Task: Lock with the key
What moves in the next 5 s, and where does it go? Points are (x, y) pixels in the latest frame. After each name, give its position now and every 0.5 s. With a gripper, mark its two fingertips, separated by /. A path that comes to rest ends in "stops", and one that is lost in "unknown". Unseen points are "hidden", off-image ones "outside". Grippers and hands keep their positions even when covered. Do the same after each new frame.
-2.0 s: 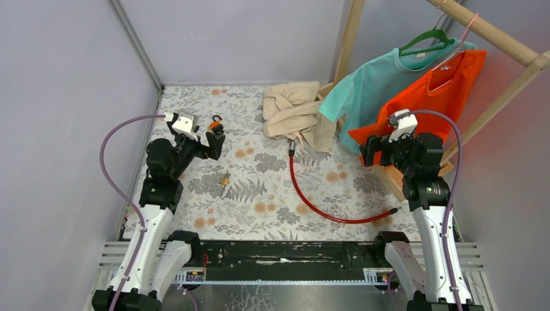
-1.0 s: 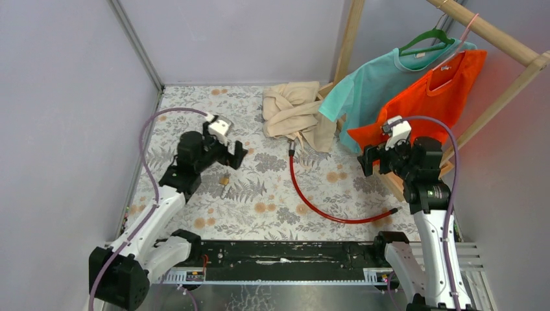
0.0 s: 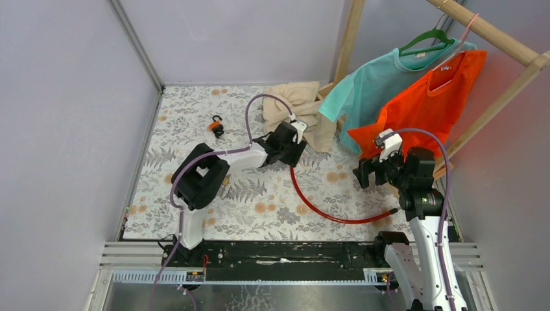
red cable lock: (329, 196) (325, 195) (297, 192) (289, 189) (294, 197) (295, 201) (297, 201) (296, 200) (298, 200) (300, 207) (299, 209)
small silver key: hidden hidden hidden hidden (269, 141) (275, 148) (280, 141) (274, 139) (282, 137) (290, 145) (290, 146)
robot's left gripper: (284, 153)/(297, 159) (288, 152)/(294, 155) (258, 151)/(262, 152) (248, 145)/(252, 145) (261, 154)/(264, 154) (265, 163)/(268, 164) (269, 155)/(273, 157) (263, 151)/(267, 153) (272, 148)/(274, 151) (280, 156)/(281, 159) (280, 159)/(281, 161)
robot's right gripper: (354, 169)/(376, 158) (353, 170)/(375, 158) (352, 177)/(372, 165) (342, 199)/(356, 182) (352, 215)/(361, 197) (348, 209)/(357, 191) (323, 183)/(332, 165) (282, 143)/(295, 135) (284, 153)/(292, 140) (291, 150)/(292, 130) (288, 162)/(285, 147)

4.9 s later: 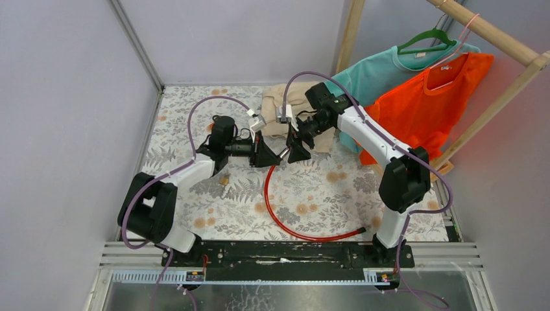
red cable lock: (299, 209) (299, 210) (299, 211) (300, 213) (300, 212) (296, 208) (275, 187) (270, 180) (270, 180) (275, 181) (275, 177)
small silver key: (290, 146) hidden hidden hidden hidden (267, 133) (236, 114) (226, 107) (229, 110) (241, 124) (241, 130)
robot's left gripper: (280, 159)/(281, 161) (279, 162)/(280, 164) (274, 146)/(279, 156) (278, 148)/(284, 160) (279, 152)/(282, 157) (268, 147)/(271, 150) (238, 129)/(243, 129) (229, 122)/(234, 121) (232, 125)/(236, 124) (242, 139)/(247, 139) (243, 144)/(247, 143)
robot's right gripper: (288, 162)/(286, 146) (286, 159)/(286, 154) (281, 153)/(283, 150) (280, 154)/(283, 152) (279, 151)/(283, 149) (285, 142)/(294, 137) (296, 146)/(307, 138) (319, 195)/(328, 181) (335, 214)/(341, 194) (331, 192)/(338, 174) (317, 162)/(329, 148)

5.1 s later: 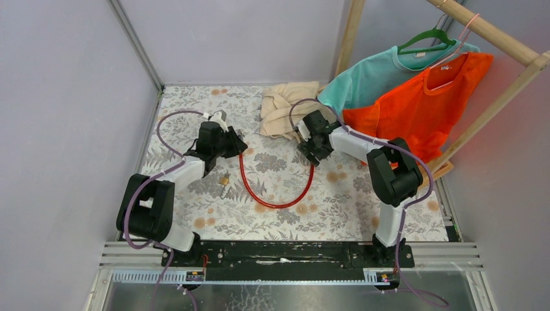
robot's right gripper: (316, 163)/(329, 150) (313, 169)/(323, 163) (319, 173)/(333, 165) (330, 182)/(348, 173) (340, 188)/(353, 178) (340, 203)/(351, 188) (328, 187)/(343, 176) (322, 175)/(337, 167) (324, 164)/(331, 160) (321, 157)/(330, 153) (321, 156)/(331, 152)

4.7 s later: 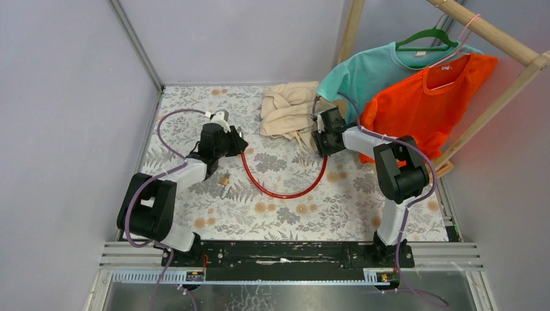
red cable lock: (282, 170) (282, 171) (291, 179) (298, 185) (298, 187) (294, 185) (294, 186) stops
small silver key: (239, 128) (239, 128) (250, 135) (264, 141) (282, 143) (292, 143) (293, 143) (294, 144) (294, 146) stops
robot's left gripper: (242, 143)/(247, 142) (242, 143)/(247, 142) (244, 144)/(249, 143) (265, 155)/(269, 155) (279, 157)/(283, 159) (287, 156)/(289, 159) (288, 157)/(291, 160) (288, 157)/(291, 161) (288, 159)/(291, 162) (290, 161)/(293, 164) (291, 162)/(294, 166)
robot's right gripper: (321, 156)/(329, 152) (322, 156)/(329, 153) (325, 155)/(325, 155) (333, 163)/(333, 163) (313, 159)/(314, 158) (297, 157)/(297, 157) (296, 161)/(296, 160) stops

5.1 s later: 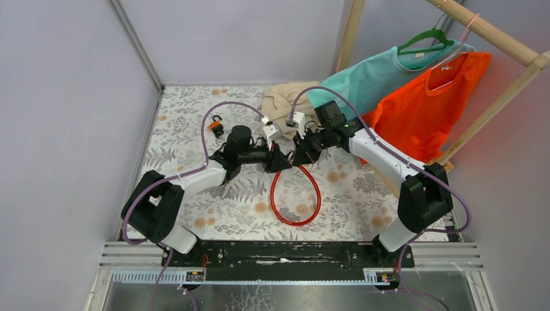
red cable lock: (295, 189) (291, 175) (287, 168) (286, 174) (286, 181) (285, 184) (286, 183) (287, 179) (288, 173) stops
small silver key: (295, 149) (291, 137) (290, 137) (290, 145) (291, 152) (292, 155) (292, 153) (292, 149) (292, 147) (293, 152) (293, 154)
robot's left gripper: (291, 161)/(293, 165) (286, 150)/(289, 153) (286, 141)/(288, 146) (287, 158)/(288, 165) (286, 159)/(288, 166) (285, 160)/(287, 167) (285, 160)/(287, 167) (285, 157)/(287, 163) (287, 145)/(288, 152) (286, 156)/(287, 163) (286, 157)/(288, 164)
robot's right gripper: (294, 162)/(294, 162) (290, 151)/(291, 151) (291, 144)/(291, 143) (291, 162)/(291, 161) (290, 166)/(291, 160) (294, 171)/(295, 161) (295, 172)/(296, 170) (294, 168)/(294, 166) (296, 155)/(296, 152) (295, 166)/(295, 163) (294, 169)/(296, 162)

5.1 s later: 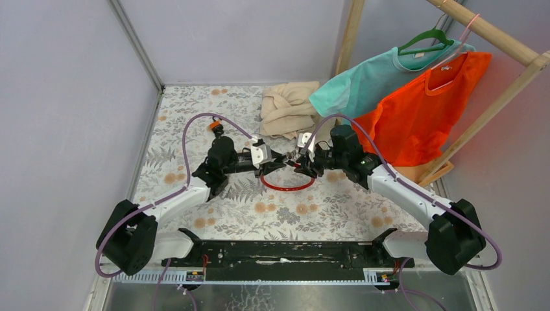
robot's right gripper: (295, 169)/(296, 161) (299, 169)/(304, 152) (295, 152)/(303, 138) (293, 155)/(299, 148) (292, 156)/(294, 153) (293, 153)/(294, 152) stops

